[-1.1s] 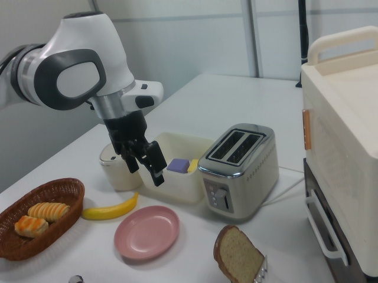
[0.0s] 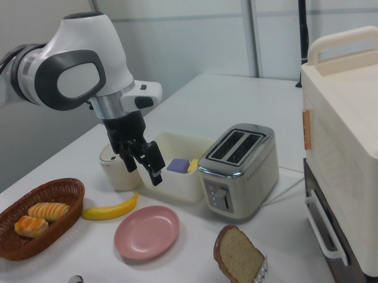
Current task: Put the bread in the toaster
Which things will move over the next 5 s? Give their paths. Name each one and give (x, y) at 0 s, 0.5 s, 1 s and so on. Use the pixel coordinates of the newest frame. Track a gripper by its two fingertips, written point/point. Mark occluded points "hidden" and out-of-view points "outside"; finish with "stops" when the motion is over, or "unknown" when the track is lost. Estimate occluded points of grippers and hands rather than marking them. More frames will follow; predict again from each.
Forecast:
slice of bread: (239, 258) (239, 258) (239, 258) (239, 258) (239, 258) (239, 258) (239, 258) (240, 258) (239, 257) (234, 241) (232, 189)
gripper: (158, 183)/(135, 171) (158, 183)/(135, 171) (158, 183)/(135, 171) (158, 184)/(135, 172) (153, 186)/(130, 175) (186, 193)/(160, 183) (227, 221)/(199, 214) (235, 235)/(209, 231) (232, 241)/(224, 241) (227, 226)/(224, 226) (229, 180)/(226, 180)

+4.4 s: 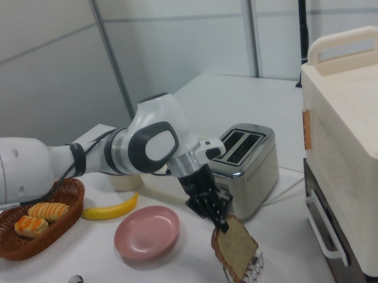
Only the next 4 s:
slice of bread: (234, 248) (232, 196) (231, 149) (233, 143) (235, 138) (236, 138) (235, 143) (238, 146) (242, 148)
gripper: (226, 231)/(223, 231) (230, 187)/(227, 187) (221, 134)/(218, 133) (225, 108)/(222, 107) (224, 120)/(221, 119) (224, 140)/(222, 140) (223, 149)/(210, 145) (224, 147)/(204, 138) (182, 166)/(164, 155)

